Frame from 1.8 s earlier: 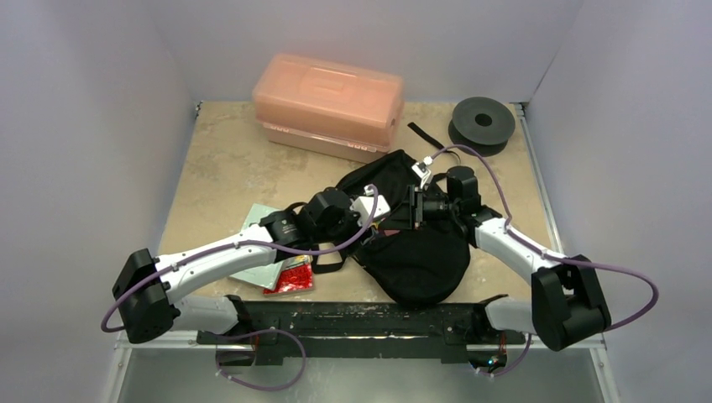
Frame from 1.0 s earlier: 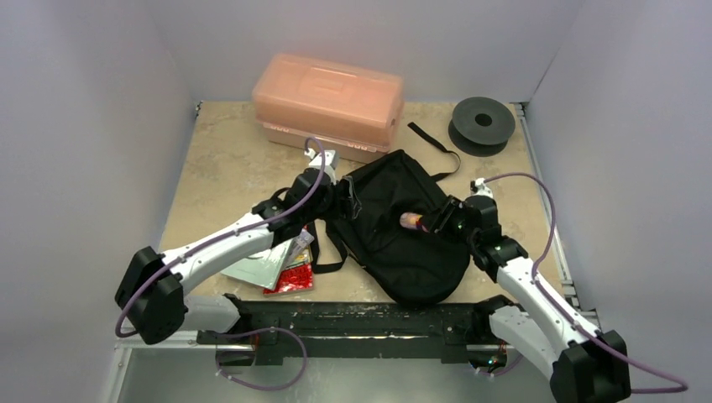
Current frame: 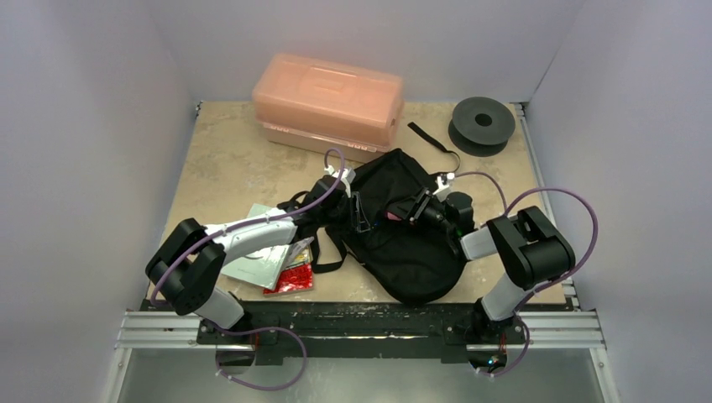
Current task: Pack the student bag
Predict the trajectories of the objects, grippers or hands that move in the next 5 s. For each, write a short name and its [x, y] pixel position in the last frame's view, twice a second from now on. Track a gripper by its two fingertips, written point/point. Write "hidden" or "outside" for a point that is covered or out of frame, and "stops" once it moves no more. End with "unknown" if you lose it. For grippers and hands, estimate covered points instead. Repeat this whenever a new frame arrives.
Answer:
robot's right gripper: [388, 207]/[392, 212] [390, 211]/[406, 218] [404, 220]/[410, 222] [387, 205]/[387, 205] [394, 203]/[401, 205] [384, 221]/[389, 222] [383, 226]/[386, 227] [383, 228]/[384, 228] [385, 225]/[390, 226] [396, 191]/[412, 193] [395, 199]/[413, 203]

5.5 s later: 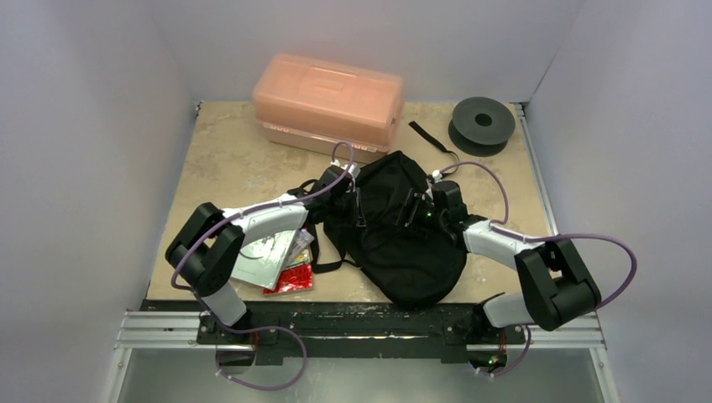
robot's left gripper: [362, 224]/[365, 224] [368, 227]/[368, 227] [369, 227]/[369, 227] [362, 228]/[370, 227] [368, 237]/[374, 236] [366, 240]/[372, 238] [377, 235]/[377, 235] stops
robot's right gripper: [384, 220]/[398, 228] [375, 225]/[389, 234] [378, 232]/[378, 232] [384, 233]/[384, 233] [381, 232]/[381, 232] [383, 233]/[383, 233] [387, 232]/[387, 232] [391, 232]/[391, 232] [389, 232]/[393, 232] [396, 221]/[408, 224] [394, 219]/[403, 220]

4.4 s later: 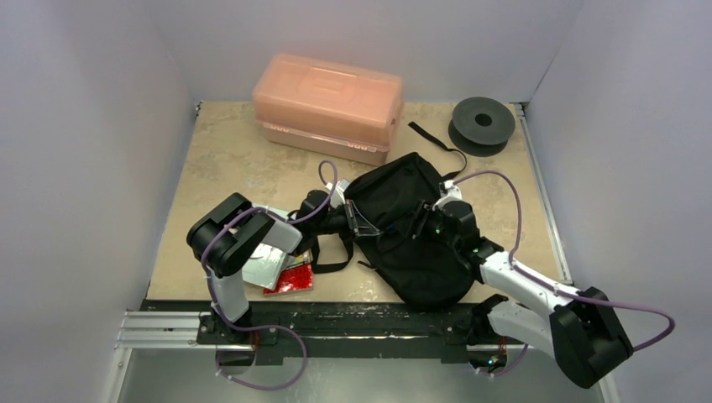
robot's right gripper: [395, 223]/[407, 226] [393, 221]/[402, 221] [389, 217]/[397, 217] [391, 221]/[399, 221] [386, 225]/[394, 225] [384, 230]/[386, 231] [389, 218]/[389, 218] [390, 218]/[390, 218] [398, 212]/[398, 212] [425, 199]/[425, 199] [480, 180]/[480, 180]

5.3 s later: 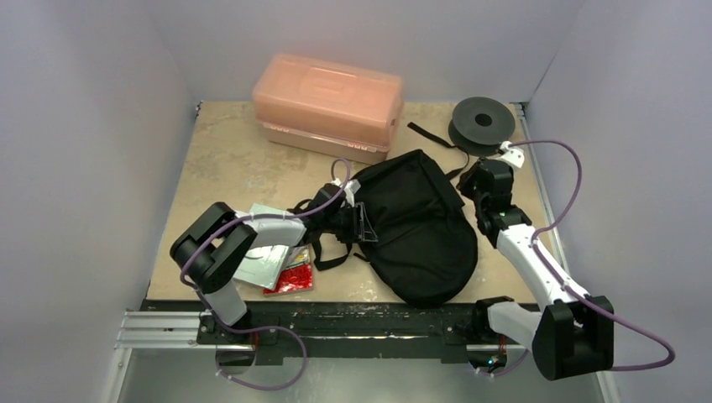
black backpack: [416, 227] [407, 230] [404, 230] [402, 230] [399, 219] [397, 217] [398, 218] stops
robot's left gripper: [369, 240]/[376, 239] [363, 218]/[377, 220] [343, 240]/[359, 237] [331, 234]/[346, 229] [337, 230]/[350, 226] [344, 227]/[357, 222] [356, 207]/[364, 205] [357, 213]/[357, 213] [360, 230]/[360, 230] stops
robot's right gripper: [463, 175]/[469, 179] [390, 216]/[411, 213] [359, 263]/[381, 247] [366, 279]/[388, 266] [382, 230]/[382, 230] [378, 233]/[378, 233] [375, 234]/[375, 234] [373, 236]/[373, 236] [367, 238]/[367, 238] [359, 238]/[370, 230] [352, 237]/[360, 228]

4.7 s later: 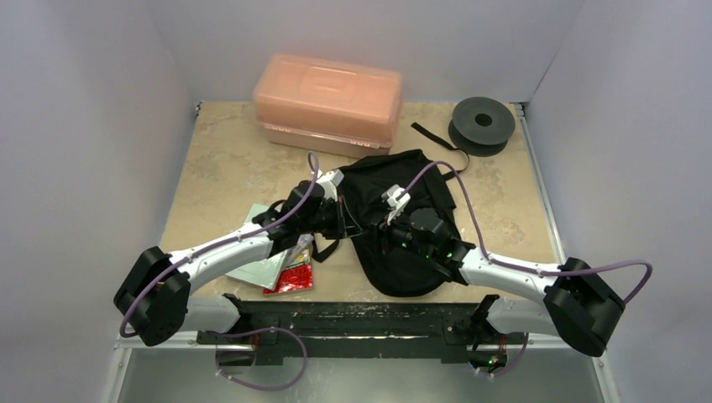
robot's left gripper: [363, 232]/[363, 232] [359, 232]/[359, 232] [360, 233]/[360, 233] [360, 230]/[360, 230] [333, 224]/[350, 217] [348, 233]/[356, 223] [354, 229]/[357, 226] [354, 230]/[356, 228] [349, 223]/[349, 223] [345, 220]/[345, 220] [344, 211]/[357, 215]
robot's right gripper: [357, 237]/[368, 226] [351, 238]/[360, 228] [353, 239]/[363, 227] [354, 236]/[357, 233] [356, 234]/[356, 234] [355, 236]/[355, 235] [350, 232]/[355, 229] [351, 226]/[351, 226] [372, 241]/[372, 241] [407, 247]/[407, 247] [399, 240]/[399, 240]

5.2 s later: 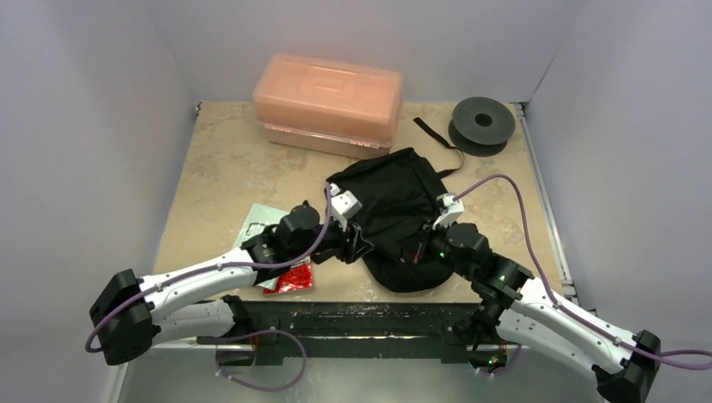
black backpack: [394, 218] [394, 217] [394, 217] [394, 217] [393, 215] [394, 217] [388, 217] [374, 216] stops
robot's left gripper: [364, 232]/[374, 243] [388, 235]/[394, 246] [391, 239]/[397, 253] [393, 246]/[397, 255] [388, 242]/[388, 242] [386, 241]/[393, 256] [393, 245]/[393, 245] [365, 214]/[365, 214] [352, 212]/[352, 212] [361, 220]/[361, 220] [362, 220]/[362, 220]
robot's right gripper: [399, 239]/[399, 239] [401, 237]/[401, 237] [401, 238]/[401, 238] [402, 240]/[402, 240] [405, 236]/[405, 236] [404, 236]/[404, 236] [407, 234]/[407, 234] [428, 216]/[428, 216] [425, 208]/[427, 209] [366, 229]/[377, 226] [366, 235]/[378, 231]

